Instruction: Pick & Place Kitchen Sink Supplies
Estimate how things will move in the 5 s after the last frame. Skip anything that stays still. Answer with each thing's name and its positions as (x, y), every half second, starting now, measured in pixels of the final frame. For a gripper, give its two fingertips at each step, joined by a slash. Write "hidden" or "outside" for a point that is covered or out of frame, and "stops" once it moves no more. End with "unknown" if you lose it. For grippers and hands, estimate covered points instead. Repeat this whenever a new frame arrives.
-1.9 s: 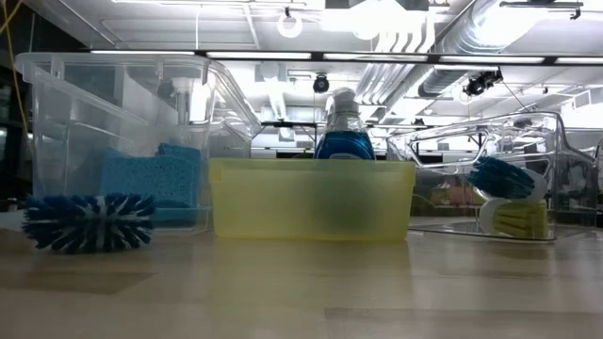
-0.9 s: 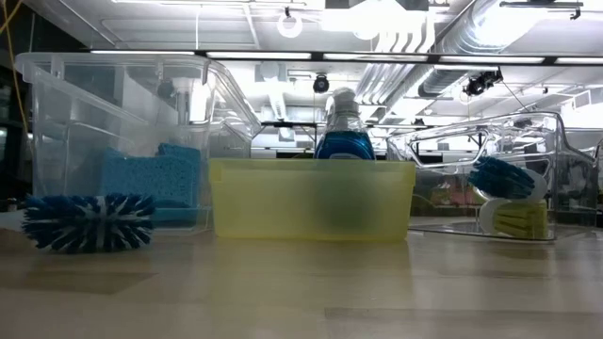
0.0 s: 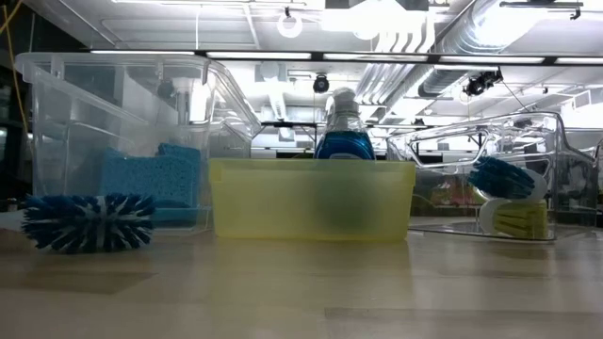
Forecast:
blue dish soap bottle: hidden hidden hidden hidden hidden hidden hidden (281, 18) (280, 53) (279, 97) (283, 109)
robot's left gripper: outside outside outside outside outside outside outside outside (268, 65)/(272, 53) (271, 95)/(272, 87) (277, 101)/(275, 98)

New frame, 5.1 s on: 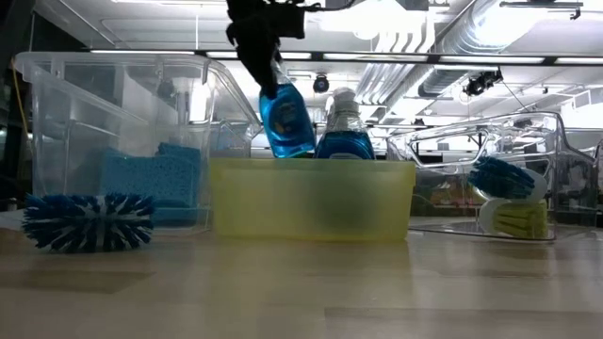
blue dish soap bottle: (284, 110) (282, 131) (280, 143) (280, 148) (280, 153) (279, 163) (284, 165) (288, 171) stops
robot's left gripper: (278, 101)/(275, 98) (277, 123)/(275, 121) (273, 131)/(271, 128) (276, 138)/(274, 136) (275, 147)/(274, 144) (275, 152)/(273, 151) (278, 152)/(275, 150) (276, 132)/(276, 128) (274, 82)/(281, 71) (289, 75)/(304, 61) (226, 102)/(243, 95)

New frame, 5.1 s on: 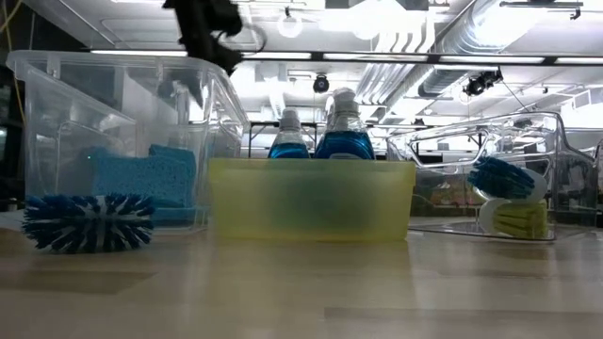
blue dish soap bottle: hidden hidden hidden hidden hidden hidden hidden (198, 129) (218, 102) (239, 78) (253, 70)
robot's left gripper: (210, 110)/(228, 105) (173, 136)/(191, 135) (165, 154)/(181, 152) (168, 163)/(184, 160) (169, 163)/(179, 160) (169, 163)/(178, 161) (172, 157)/(181, 156) (191, 125)/(200, 121) (215, 89)/(221, 81) (230, 68)/(236, 57) (247, 46)/(251, 31)

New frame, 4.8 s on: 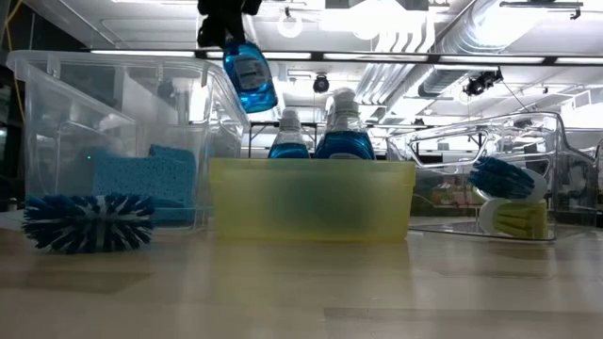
blue dish soap bottle: (248, 69) (262, 72) (275, 75) (287, 82) (287, 108) (288, 132) (289, 146) (290, 160) (290, 169) stops
robot's left gripper: (238, 57)/(243, 44) (264, 25)/(266, 6) (272, 35)/(275, 16) (277, 64)/(281, 47) (281, 91)/(285, 76) (277, 119)/(280, 109) (278, 135)/(280, 129) (287, 148)/(290, 142) (286, 148)/(289, 140) (277, 134)/(282, 122) (276, 76)/(284, 54)

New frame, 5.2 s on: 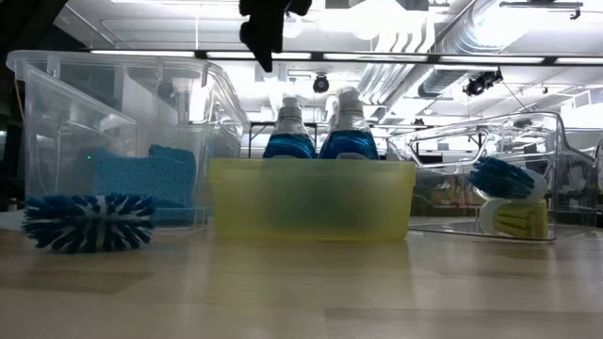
robot's left gripper: (269, 73)/(279, 54) (248, 91)/(262, 78) (218, 147)/(237, 137) (215, 177)/(239, 169) (208, 190)/(234, 184) (207, 198)/(230, 194) (202, 219)/(226, 215) (203, 222)/(218, 220) (204, 222)/(210, 221) (203, 221)/(204, 221) (194, 200)/(194, 201)
robot's right gripper: outside outside outside outside/(435, 0) outside/(426, 2) stops

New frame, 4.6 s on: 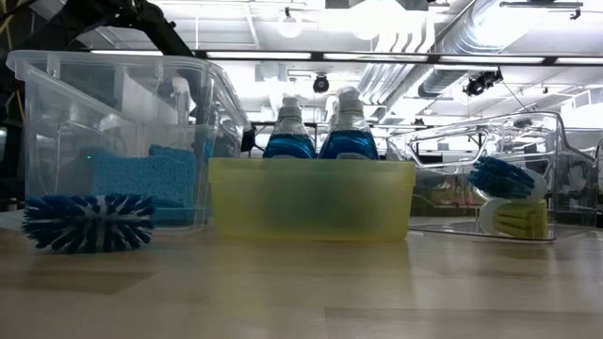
blue sponge: hidden hidden hidden (219, 130) (235, 90) (228, 76) (211, 79) (158, 109) (149, 123) (150, 139) (147, 163)
robot's left gripper: (202, 218)/(203, 218) (192, 196)/(193, 196) (198, 170)/(198, 170) (225, 130)/(225, 131) (236, 94)/(236, 94) (245, 54)/(246, 54) (219, 76)/(220, 76) (164, 110)/(165, 110) (158, 121)/(159, 122) (162, 123)/(164, 124) (158, 122)/(164, 125)
robot's right gripper: outside/(425, 1) outside/(425, 0) outside outside/(426, 0) outside outside outside outside stops

